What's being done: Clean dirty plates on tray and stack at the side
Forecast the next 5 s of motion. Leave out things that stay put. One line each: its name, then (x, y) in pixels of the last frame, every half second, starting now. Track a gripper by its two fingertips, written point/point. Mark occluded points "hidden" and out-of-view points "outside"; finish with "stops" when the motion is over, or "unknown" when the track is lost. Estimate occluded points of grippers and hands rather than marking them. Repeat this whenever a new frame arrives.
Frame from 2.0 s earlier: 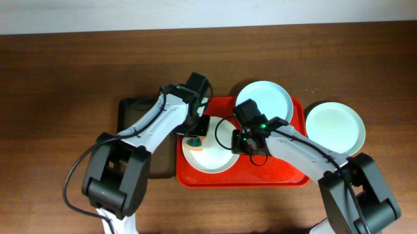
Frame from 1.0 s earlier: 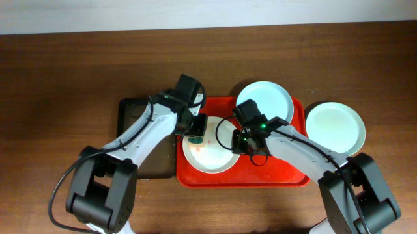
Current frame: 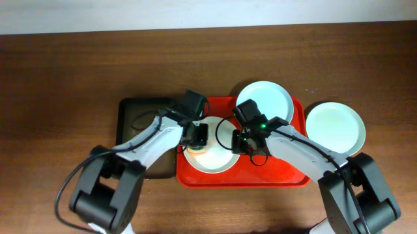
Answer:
green and yellow sponge: (197, 146) (206, 141) (200, 141) (196, 146) (196, 149) (154, 152) stops
white plate: (211, 145) (212, 145) (212, 145) (212, 145) (212, 145) (212, 145) (212, 145) (212, 145) (213, 146) (202, 140) (173, 124)
robot's left gripper: (198, 139)/(198, 139) (209, 138)/(209, 138) (206, 141)/(206, 141) (196, 145)/(196, 145) (195, 134)/(195, 134) (152, 151)/(152, 151) (127, 140)/(146, 135) (94, 141)/(128, 127) stops
robot's right gripper: (240, 147)/(240, 147) (241, 147)/(241, 147) (241, 147)/(241, 147) (241, 147)/(241, 147) (241, 147)/(241, 147) (241, 147)/(241, 147) (238, 147)/(242, 148) (238, 147)/(242, 147) (239, 148)/(240, 148) (239, 131)/(239, 131) (204, 125)/(204, 125)

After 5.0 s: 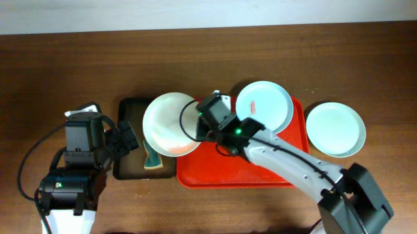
white plate: (173, 124) (161, 98) (145, 93) (138, 79) (142, 77) (152, 89) (165, 103) (216, 96) (317, 103) (336, 125) (335, 129)
robot's right gripper: (204, 125)/(204, 125) (198, 80)/(198, 80) (169, 77)/(170, 77) (154, 64)/(154, 64) (157, 61)/(157, 60) (163, 71)/(163, 71) (194, 92)/(194, 92) (247, 89)/(247, 89) (356, 125)/(356, 125) (362, 143)/(363, 143) (355, 137)/(368, 151)

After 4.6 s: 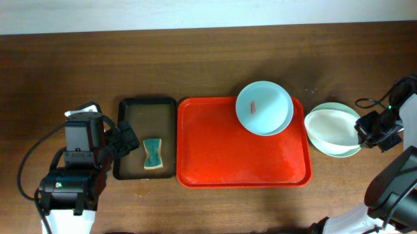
light blue plate: (265, 108) (265, 108) (265, 108) (265, 108) (265, 108) (251, 125) (235, 141) (226, 140) (220, 135) stops
robot's right gripper: (360, 145)/(361, 146) (347, 132)/(363, 146) (283, 109)/(306, 115) (282, 115)/(295, 118) (285, 115)/(294, 116) (280, 127)/(280, 127) (250, 145)/(260, 147) (255, 143)/(256, 143) (246, 136)/(247, 136) (243, 131)/(259, 135) (247, 137)/(254, 139)

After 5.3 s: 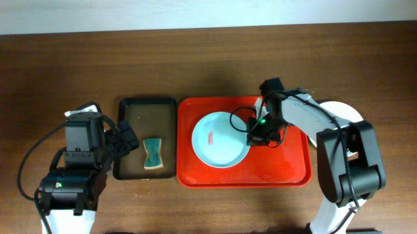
green and yellow sponge: (153, 153) (153, 153) (153, 153) (153, 153) (153, 153) (153, 153) (153, 153) (153, 153) (154, 151) (156, 148) (158, 143)
light blue plate: (221, 139) (219, 142) (219, 142) (220, 142) (216, 146) (216, 146) (216, 146) (216, 146) (214, 145) (211, 144) (208, 144)
robot's left gripper: (94, 141)/(128, 127) (94, 142)/(128, 127) (94, 141)/(128, 127) (94, 142)/(128, 127) (94, 136)/(128, 122) (141, 156)/(163, 153) (145, 148)/(156, 146) (148, 153)/(156, 152) (153, 155)/(153, 155) (151, 129)/(151, 129) (159, 140)/(159, 140)
robot's right gripper: (248, 144)/(248, 144) (236, 138)/(254, 143) (245, 140)/(253, 140) (249, 143)/(249, 143) (244, 146)/(244, 146) (244, 146)/(244, 146) (244, 145)/(244, 145) (244, 145)/(244, 145) (243, 146)/(243, 146) (234, 147)/(234, 147) (235, 147)/(236, 147)

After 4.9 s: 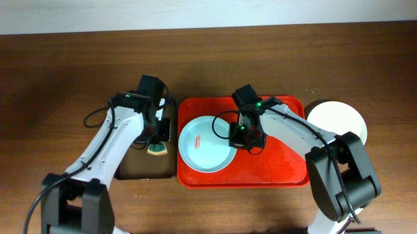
green and yellow sponge: (157, 145) (168, 135) (188, 143) (196, 142) (198, 138) (204, 145) (199, 143) (202, 146) (196, 144) (195, 144) (197, 129)
robot's left gripper: (159, 139)/(159, 139) (172, 127)/(172, 127) (192, 136)/(192, 136) (209, 143)/(209, 143) (197, 134)/(197, 134) (209, 141)/(209, 141) (199, 139)/(199, 139) (207, 136)/(207, 136) (206, 142)/(206, 142) (197, 139)/(197, 139) (201, 130)/(201, 130)

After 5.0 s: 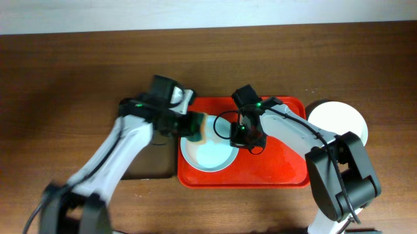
green and yellow sponge: (197, 129) (165, 126) (168, 135) (156, 147) (147, 156) (145, 157) stops
light blue plate: (210, 143) (210, 143) (210, 143) (210, 143) (210, 143) (210, 143) (211, 142) (198, 136) (176, 124) (154, 113) (139, 90)
robot's left gripper: (201, 130)/(201, 130) (163, 120)/(163, 120) (171, 132)/(171, 132) (169, 137)/(169, 137) (146, 153)/(146, 153) (134, 140)/(152, 135) (101, 133)/(135, 122) stops
robot's right gripper: (237, 146)/(238, 146) (237, 146)/(237, 146) (237, 146)/(237, 146) (236, 146)/(238, 146) (236, 146)/(239, 146) (234, 146)/(241, 147) (238, 145)/(238, 145) (242, 141)/(243, 141) (224, 113)/(224, 113) (183, 112)/(183, 112) (168, 72)/(168, 72)

